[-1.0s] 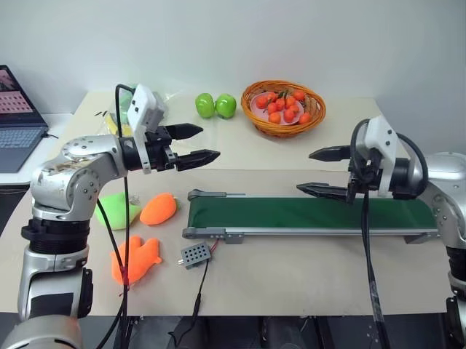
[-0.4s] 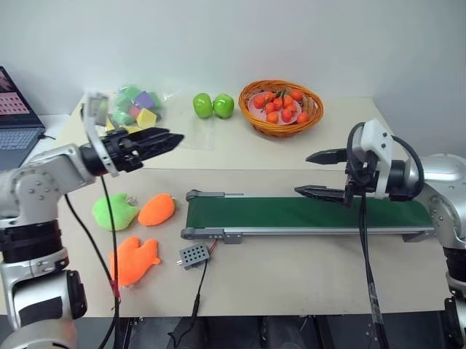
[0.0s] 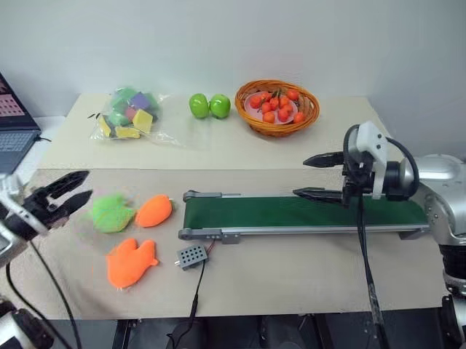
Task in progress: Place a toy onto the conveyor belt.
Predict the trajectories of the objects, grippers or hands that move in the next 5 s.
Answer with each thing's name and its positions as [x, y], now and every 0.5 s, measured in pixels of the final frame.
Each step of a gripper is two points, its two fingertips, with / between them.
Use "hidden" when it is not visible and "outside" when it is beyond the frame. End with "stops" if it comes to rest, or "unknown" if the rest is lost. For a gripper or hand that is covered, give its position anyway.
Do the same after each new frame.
green plush toy: [116, 211] [116, 211] [119, 210] [149, 181] [178, 152] [213, 145] [220, 185] [221, 208] [251, 211] [296, 212] [339, 213]
left gripper: [90, 172]/[93, 190] [88, 214]/[91, 236] [108, 203]/[108, 228] [138, 178]/[140, 196] [169, 152]/[171, 164] [202, 145]/[205, 152] [213, 181]/[211, 190] [216, 200]/[212, 211] [210, 172]/[211, 203] [208, 157]/[219, 189] [206, 141]/[220, 170]
right gripper: [302, 163]/[292, 191] [301, 161]/[291, 190] [302, 161]/[293, 190] [302, 161]/[292, 191] [302, 161]/[292, 191] [301, 161]/[291, 191] [305, 160]/[294, 190] [309, 161]/[297, 190] [310, 161]/[298, 190] [312, 159]/[300, 189] [312, 154]/[299, 184]

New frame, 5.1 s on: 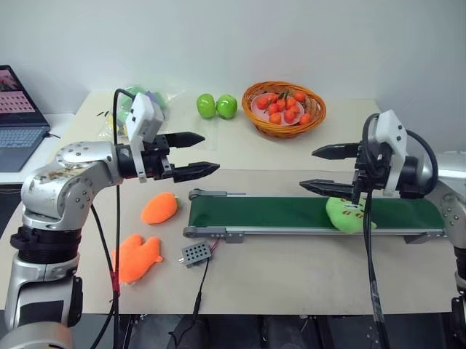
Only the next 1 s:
green plush toy: [348, 213] [393, 213] [427, 214]
left gripper: [205, 138]/[220, 166] [210, 129]/[226, 156] [213, 121]/[230, 146]

